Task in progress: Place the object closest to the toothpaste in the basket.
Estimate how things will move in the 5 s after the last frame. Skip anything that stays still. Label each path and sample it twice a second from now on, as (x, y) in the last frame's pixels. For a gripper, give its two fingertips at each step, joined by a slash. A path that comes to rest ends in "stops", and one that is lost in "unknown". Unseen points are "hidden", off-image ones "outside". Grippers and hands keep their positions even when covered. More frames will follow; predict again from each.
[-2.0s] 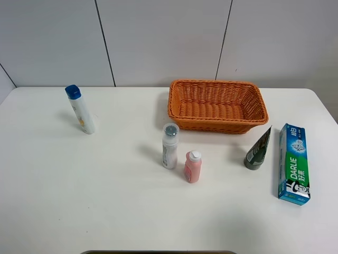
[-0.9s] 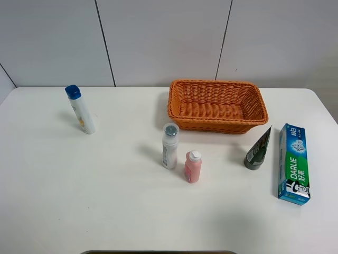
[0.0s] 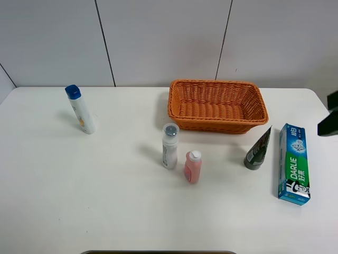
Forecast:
black robot gripper: (318, 135)/(337, 143) (299, 108)/(331, 115) (280, 124)/(309, 130) (264, 127)/(290, 134) (254, 129)/(279, 136) (245, 138)/(268, 144) (245, 146)/(269, 150) (245, 150)/(269, 154) (248, 151)/(267, 155) (252, 151)/(264, 154) (253, 151)/(263, 154)

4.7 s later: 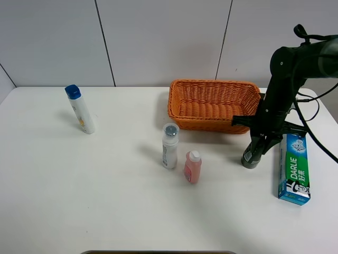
dark green tube: (255, 150) (255, 150) (255, 150) (256, 147) (261, 133) (262, 104) (250, 88) (237, 92) (235, 96) (233, 102) (231, 107)
black robot gripper: (253, 151)/(263, 154) (253, 151)/(263, 154) (253, 151)/(263, 154) (255, 148)/(264, 151) (261, 135)/(269, 137) (264, 106)/(271, 108) (251, 91)/(259, 92) (237, 95)/(244, 97) (233, 100)/(240, 101) (230, 102)/(243, 104) (233, 97)/(254, 98)

